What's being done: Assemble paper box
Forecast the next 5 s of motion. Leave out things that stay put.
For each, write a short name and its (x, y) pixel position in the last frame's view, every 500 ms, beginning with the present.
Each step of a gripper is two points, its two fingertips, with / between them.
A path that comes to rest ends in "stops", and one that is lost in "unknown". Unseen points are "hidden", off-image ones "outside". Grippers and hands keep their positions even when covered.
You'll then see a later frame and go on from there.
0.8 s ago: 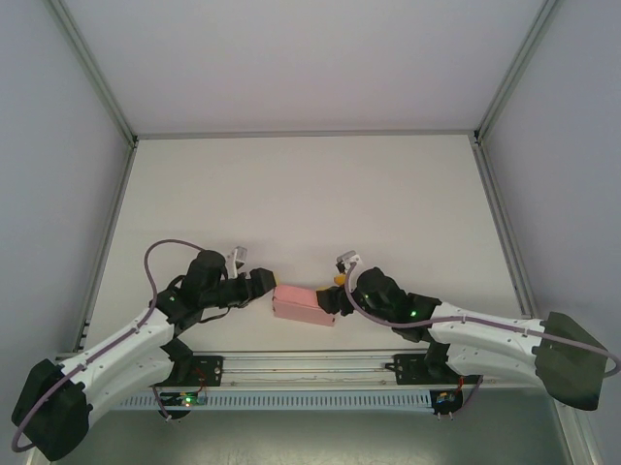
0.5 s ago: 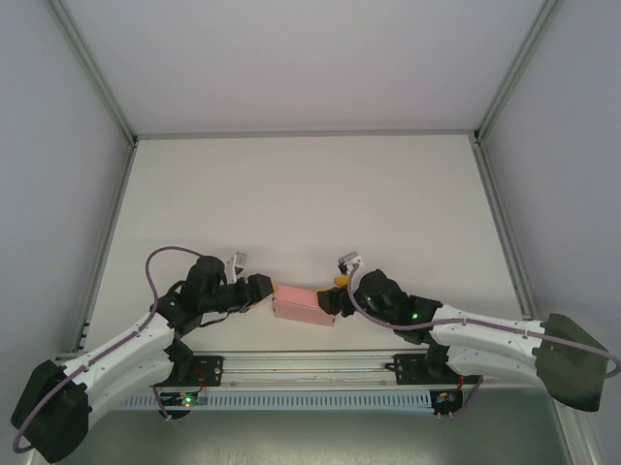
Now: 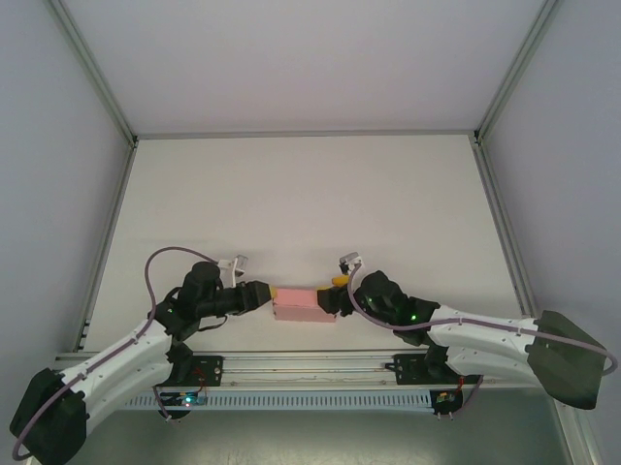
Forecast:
pink paper box: (305, 305) (304, 306) (304, 306) (304, 306) (305, 297) (309, 273) (312, 252) (313, 245) stops
robot's left gripper: (269, 295)/(276, 292) (267, 295)/(274, 295) (255, 268)/(278, 265) (233, 251)/(266, 242) (220, 253)/(254, 243) (214, 252)/(248, 242) (214, 257)/(247, 247) (203, 252)/(238, 241) (166, 228)/(200, 215) (172, 227)/(206, 220) (185, 220)/(217, 218)
robot's right gripper: (316, 291)/(331, 282) (315, 291)/(330, 282) (312, 289)/(336, 273) (298, 316)/(301, 280) (303, 307)/(302, 290) (316, 254)/(317, 239) (313, 260)/(311, 235) (305, 255)/(314, 219) (409, 201)/(446, 205) (401, 210)/(436, 209) (402, 188)/(435, 188)

